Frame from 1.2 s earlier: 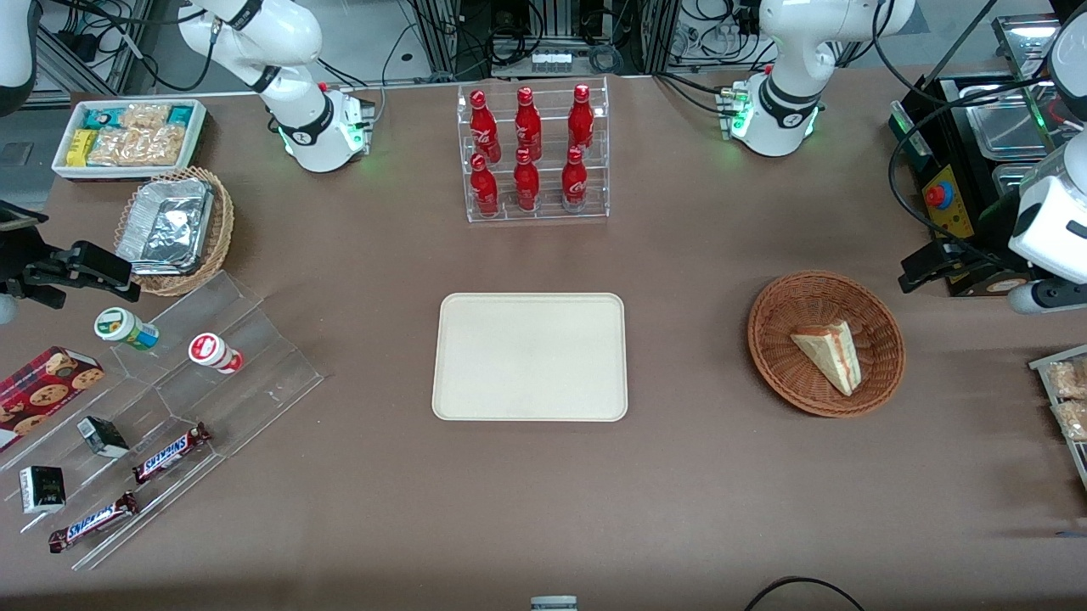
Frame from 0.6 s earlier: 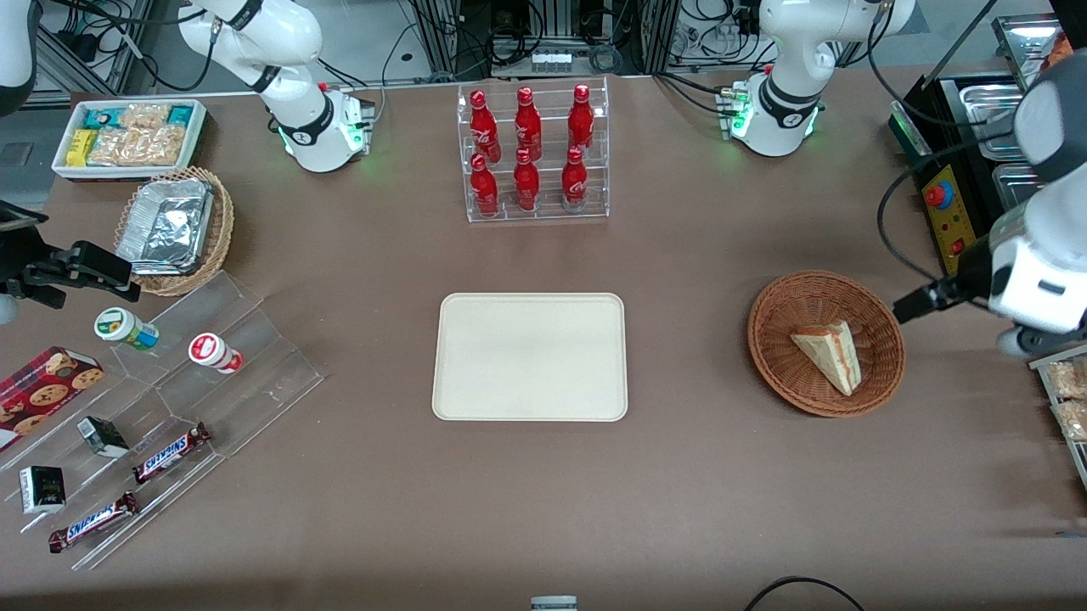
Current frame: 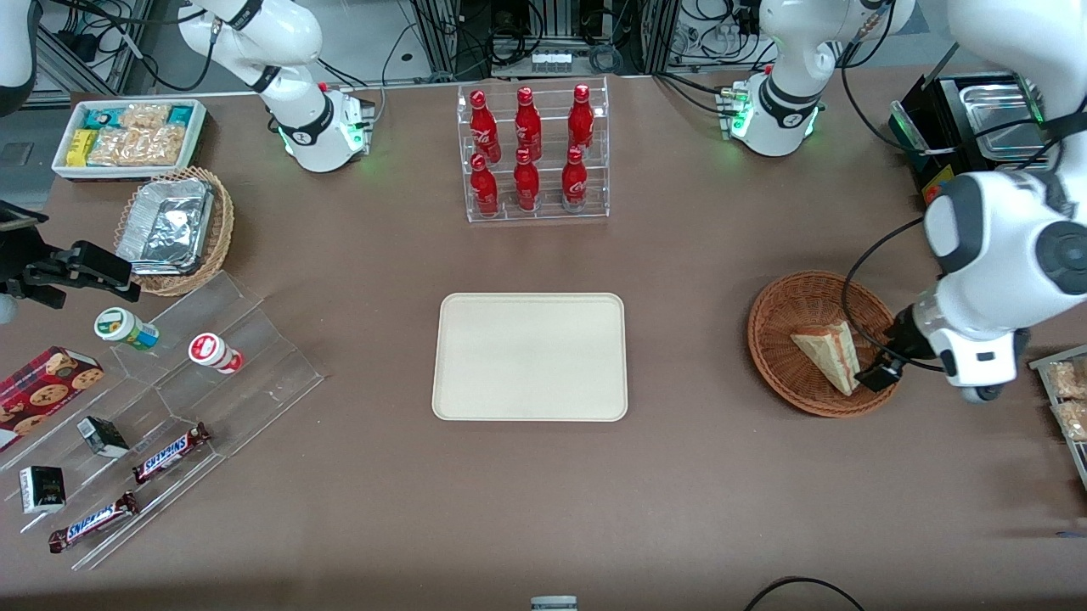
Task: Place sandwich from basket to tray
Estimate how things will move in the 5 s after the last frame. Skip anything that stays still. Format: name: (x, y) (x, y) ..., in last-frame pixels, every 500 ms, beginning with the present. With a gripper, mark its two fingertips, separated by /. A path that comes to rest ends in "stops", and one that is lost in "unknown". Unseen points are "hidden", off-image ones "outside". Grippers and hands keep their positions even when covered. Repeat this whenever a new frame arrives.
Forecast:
triangular sandwich: (829, 355) (829, 355) (829, 355) (810, 353) (762, 347) (692, 352) (624, 366) (593, 375) (577, 377) stops
gripper: (861, 378)/(887, 337) (824, 358)/(851, 323) (821, 353)/(846, 321) (838, 346)/(847, 335) (794, 323)/(803, 317) (686, 322)/(697, 318) (611, 333)/(622, 331) (585, 349)/(595, 348) (573, 353)/(583, 351) (571, 354)/(586, 352) (571, 347)/(618, 335)

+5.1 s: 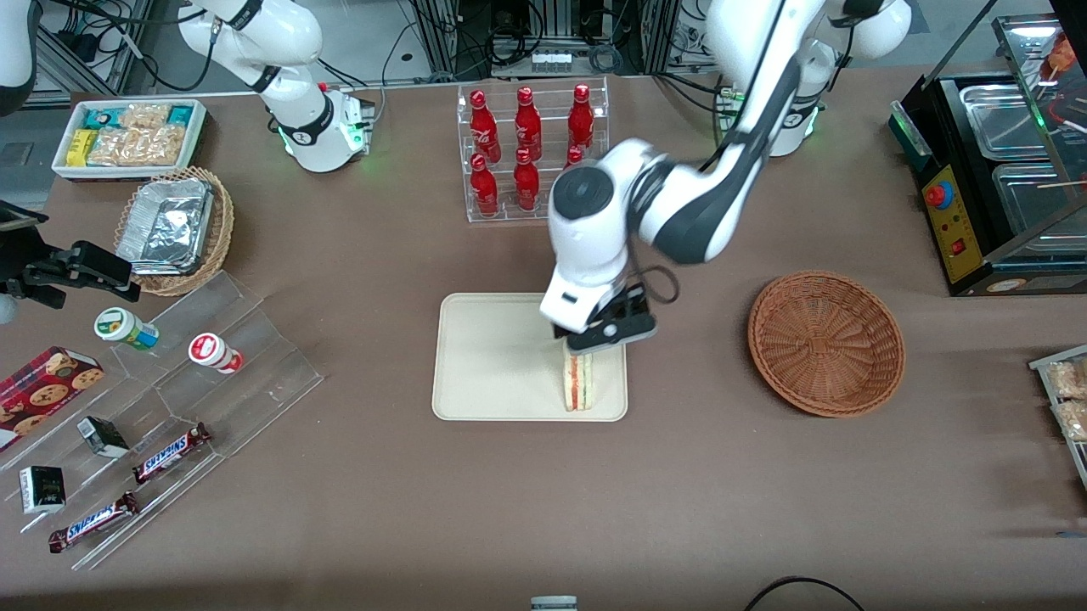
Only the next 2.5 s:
gripper: (579, 339)/(630, 325) (643, 334)/(698, 312) (742, 336)/(802, 315) (832, 336)/(894, 316) (944, 304)/(1007, 280) (959, 249)/(1024, 229)

